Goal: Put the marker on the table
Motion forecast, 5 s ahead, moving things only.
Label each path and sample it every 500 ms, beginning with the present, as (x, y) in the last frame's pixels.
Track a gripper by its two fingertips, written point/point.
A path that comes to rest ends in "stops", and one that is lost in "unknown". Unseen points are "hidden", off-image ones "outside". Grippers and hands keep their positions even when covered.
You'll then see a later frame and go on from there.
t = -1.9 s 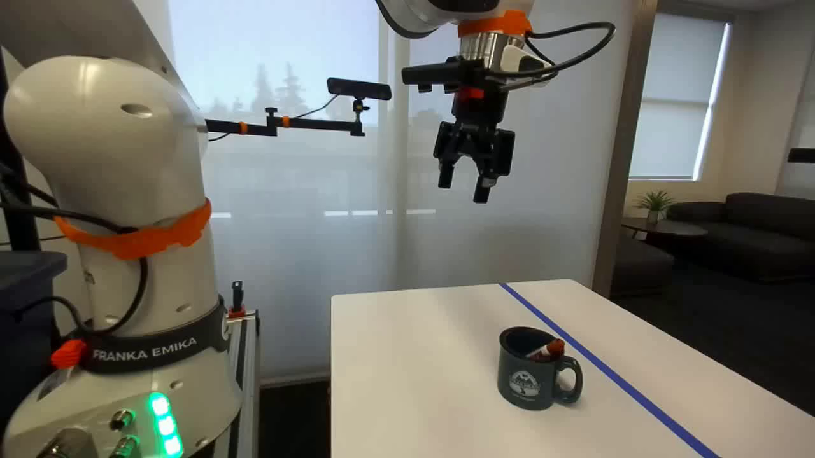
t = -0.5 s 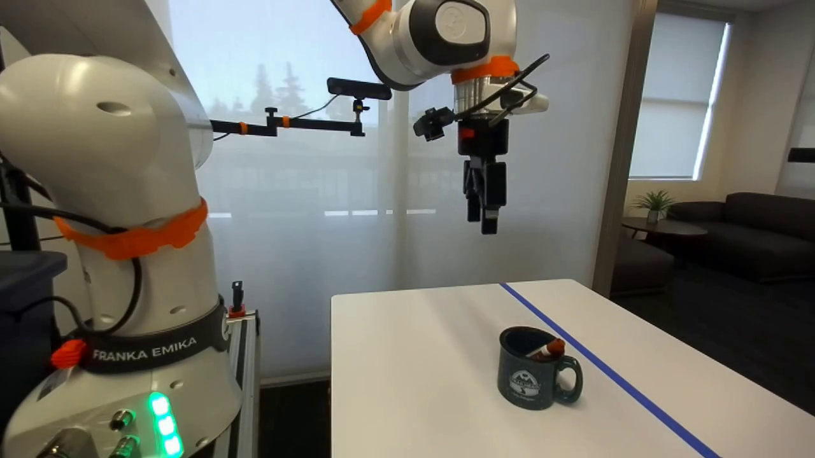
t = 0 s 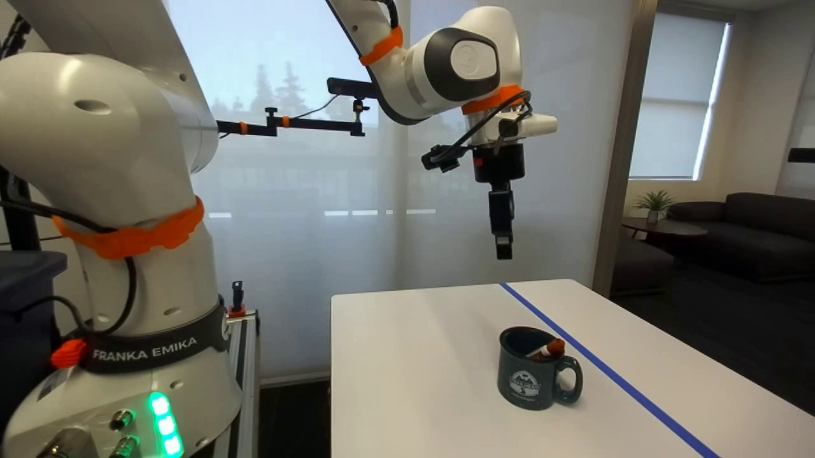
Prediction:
marker with red cap: (536, 356) (536, 356) (536, 356) (536, 356) (536, 356) (536, 356) (535, 353) (534, 349) (538, 328) (537, 305) (533, 282)
gripper: (506, 258)/(506, 243) (522, 285)/(534, 267) (546, 306)/(564, 286) (541, 338)/(565, 320) (541, 351)/(565, 334) (552, 355)/(568, 343) (561, 349)/(566, 345) (559, 345)/(564, 341) (564, 320)/(569, 316) (566, 283)/(571, 279) (560, 259)/(564, 255)

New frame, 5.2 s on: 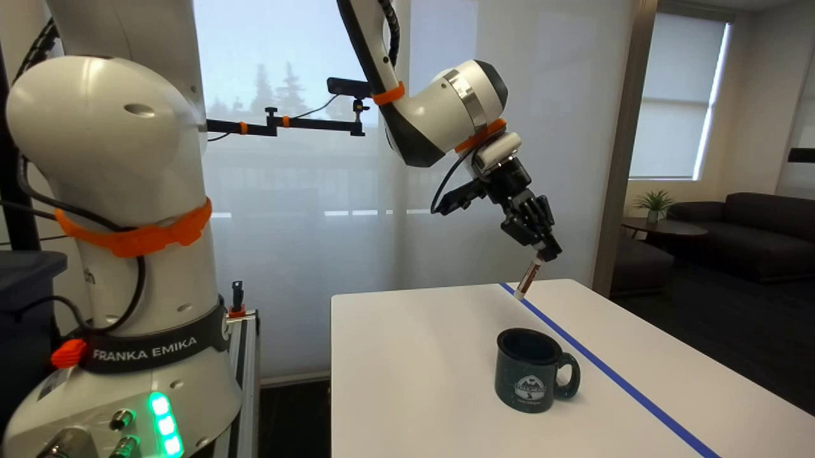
marker with red cap: (531, 274) (503, 280) (484, 258) (477, 244) (482, 250) (478, 289) (480, 306) (483, 317) (486, 327) stops
gripper: (553, 258)/(556, 254) (519, 264)/(521, 258) (497, 237)/(497, 233) (487, 220)/(486, 216) (492, 223)/(491, 219) (491, 267)/(492, 262) (498, 304)/(500, 299) (504, 315)/(505, 311) (509, 318)/(511, 314) (510, 329)/(510, 324) (512, 329)/(513, 320)

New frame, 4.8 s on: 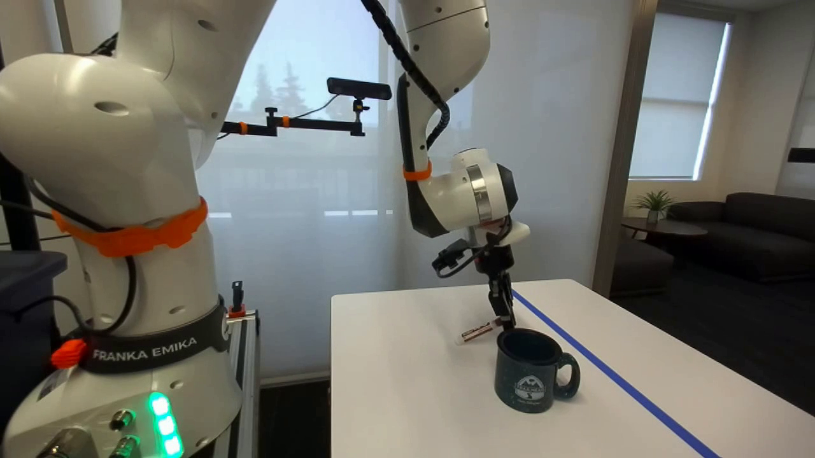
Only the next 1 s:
marker with red cap: (483, 329) (492, 329) (501, 317)
gripper: (510, 329)/(511, 325) (522, 320)/(524, 307) (537, 287)/(531, 278)

